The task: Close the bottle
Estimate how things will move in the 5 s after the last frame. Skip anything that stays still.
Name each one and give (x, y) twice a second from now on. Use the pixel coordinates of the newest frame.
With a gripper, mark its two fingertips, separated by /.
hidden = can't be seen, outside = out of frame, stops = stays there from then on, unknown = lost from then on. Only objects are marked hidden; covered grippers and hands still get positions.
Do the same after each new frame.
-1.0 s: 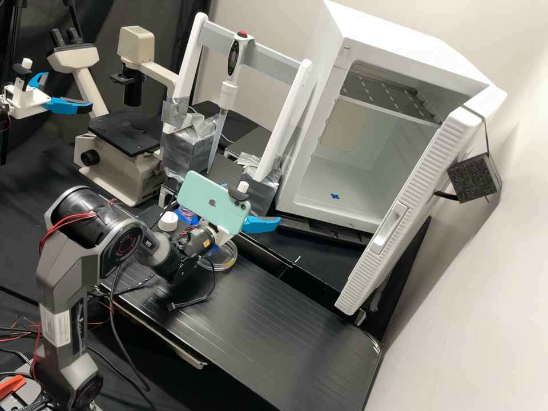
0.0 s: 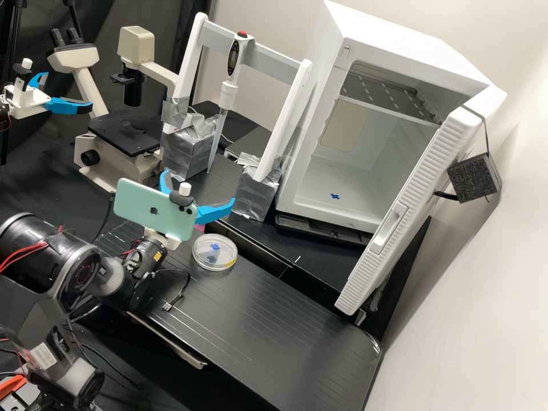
robot's right gripper: (236, 204)/(168, 174) (205, 218)/(134, 199) (189, 210)/(176, 205) (189, 210)/(176, 205) (182, 208)/(169, 204) (178, 208)/(165, 205) (183, 210)/(170, 206) (183, 210)/(170, 206) (191, 203)/(177, 198) (197, 182)/(184, 177) (203, 184)/(190, 179)

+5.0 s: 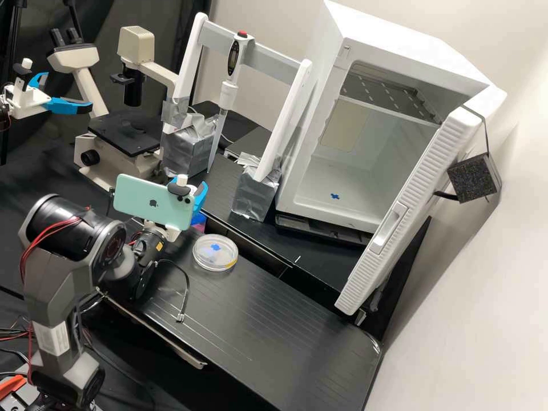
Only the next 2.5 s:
robot's right gripper: (203, 184)/(190, 179) (202, 189)/(190, 184) (203, 191)/(191, 187) (228, 204)/(162, 182) (230, 203)/(164, 180) (242, 204)/(176, 175)

